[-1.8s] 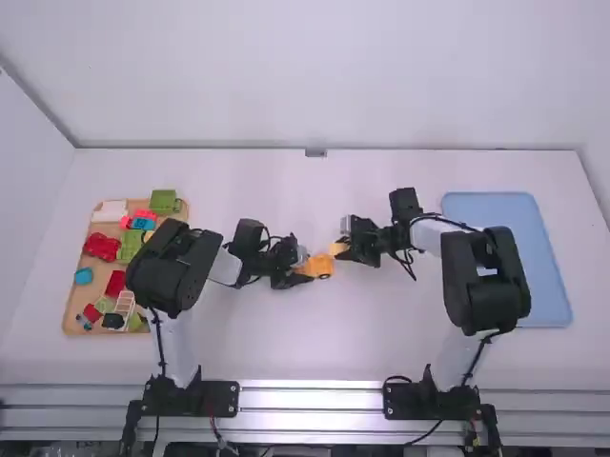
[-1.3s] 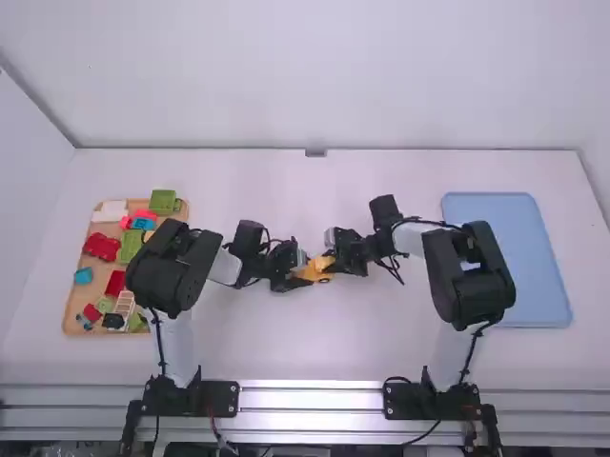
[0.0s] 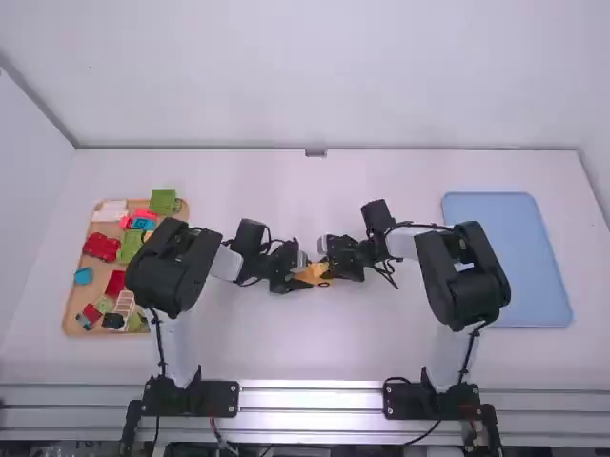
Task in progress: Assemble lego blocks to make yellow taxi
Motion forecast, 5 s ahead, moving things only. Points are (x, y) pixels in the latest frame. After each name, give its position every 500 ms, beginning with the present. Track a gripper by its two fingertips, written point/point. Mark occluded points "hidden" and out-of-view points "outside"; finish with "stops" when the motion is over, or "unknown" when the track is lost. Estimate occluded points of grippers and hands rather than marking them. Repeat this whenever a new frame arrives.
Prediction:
robot's left gripper: (311, 265)/(312, 285) (311, 265)/(312, 285) (311, 265)/(312, 285) (312, 266)/(312, 286) (312, 266)/(312, 286) (312, 262)/(313, 282) (310, 256)/(312, 284) (301, 243)/(306, 278) (228, 215)/(250, 246) (148, 219)/(191, 213) (78, 243)/(119, 211)
robot's right gripper: (321, 274)/(320, 264) (324, 279)/(322, 257) (321, 264)/(321, 264) (321, 269)/(321, 269) (319, 271)/(319, 271) (339, 249)/(342, 224) (337, 253)/(344, 217) (335, 249)/(344, 214) (334, 242)/(344, 205) (333, 236)/(343, 199) (333, 229)/(344, 193)

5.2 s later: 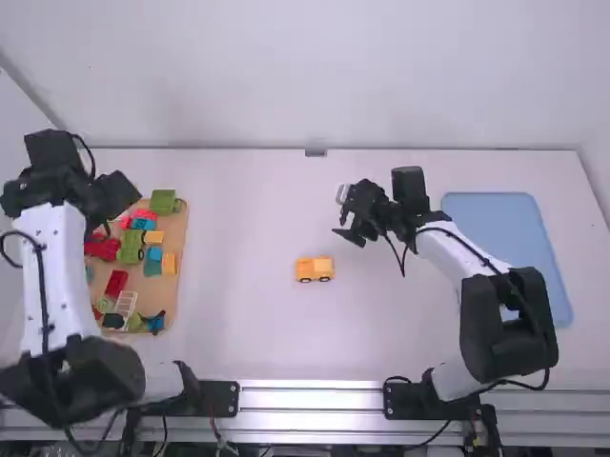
robot's left gripper: (92, 226)/(130, 196) (145, 216)/(178, 194) (146, 212)/(176, 189) (128, 236)/(154, 210) (140, 243)/(157, 222) (147, 243)/(160, 224) (152, 248)/(162, 232) (157, 244)/(165, 229) (156, 248)/(163, 235) (154, 244)/(160, 232) (153, 246)/(158, 237)
robot's right gripper: (333, 228)/(345, 192) (334, 228)/(346, 192) (333, 224)/(346, 187) (330, 215)/(347, 180) (320, 215)/(338, 180) (323, 213)/(342, 179) stops

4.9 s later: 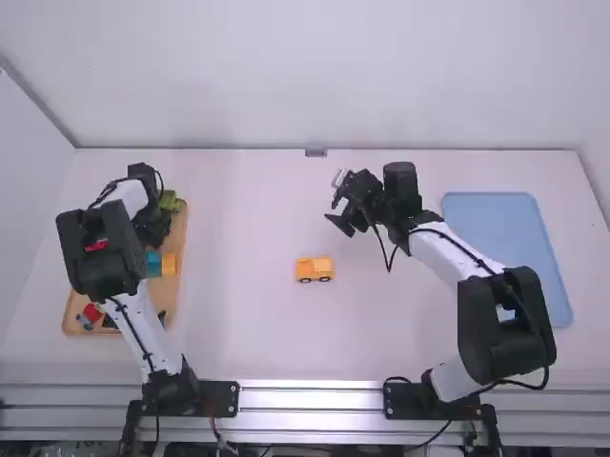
yellow lego brick: hidden hidden hidden (250, 187) (280, 194) (283, 187) (286, 182) (285, 180) (285, 178) hidden hidden
robot's left gripper: (155, 246)/(159, 237) (136, 221)/(142, 212) (169, 189)/(178, 182) (260, 191)/(266, 196) (281, 195)/(285, 204) (286, 184)/(289, 192) (289, 185)/(291, 194) (289, 186)/(291, 195) (286, 175)/(293, 203) (281, 172)/(293, 196) (266, 180)/(288, 198)
robot's right gripper: (326, 214)/(344, 180) (325, 213)/(344, 179) (312, 196)/(332, 162) (295, 201)/(298, 166) (294, 198)/(287, 173) (286, 200)/(278, 178) (284, 193)/(280, 178) (283, 189)/(281, 180) (283, 186)/(281, 176) (297, 166)/(302, 162) (324, 205)/(333, 200)

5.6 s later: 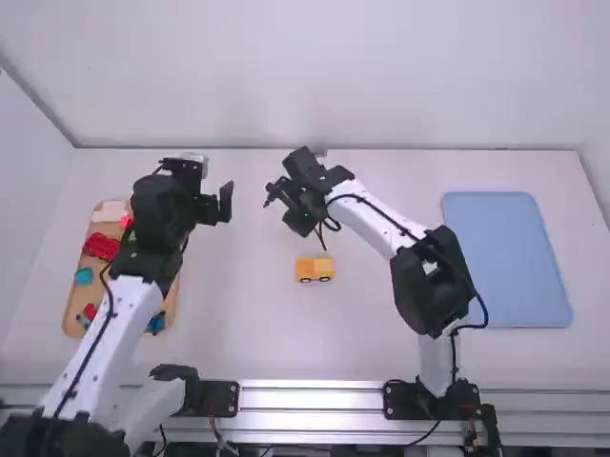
robot's left gripper: (189, 175)/(233, 184) (129, 231)/(178, 219) (126, 242)/(175, 228) (126, 242)/(175, 228) (127, 242)/(175, 227) (161, 227)/(205, 219) (198, 207)/(237, 214) (236, 213)/(260, 241) (266, 237)/(271, 271) (266, 253)/(273, 284) (268, 256)/(275, 286)
robot's right gripper: (293, 225)/(300, 217) (271, 245)/(274, 235) (265, 271)/(266, 261) (264, 275)/(265, 265) (264, 274)/(267, 241) (265, 220)/(277, 186) (306, 197)/(334, 168) (349, 206)/(386, 184) (364, 207)/(402, 190) stops

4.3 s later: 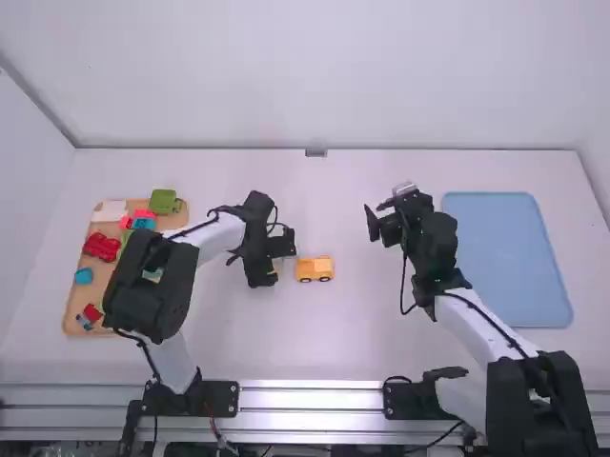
robot's left gripper: (265, 252)/(271, 284) (268, 253)/(275, 284) (267, 264)/(272, 285) (268, 270)/(272, 281) (268, 270)/(274, 276) (261, 269)/(270, 273) (258, 266)/(268, 265) (268, 277)/(273, 267) (276, 279)/(276, 269) (274, 288)/(275, 255) (249, 274)/(260, 242)

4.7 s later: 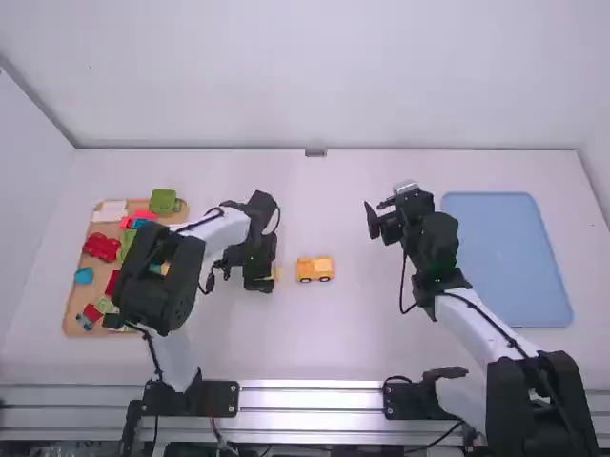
robot's left gripper: (269, 292)/(272, 259) (247, 246)/(264, 212) (297, 217)/(316, 176) (237, 218)/(276, 210) (239, 196)/(274, 210) (254, 214)/(273, 244) (256, 225)/(264, 259) (271, 249)/(273, 282) (275, 255)/(278, 279) (276, 260)/(278, 280) (271, 260)/(273, 279)

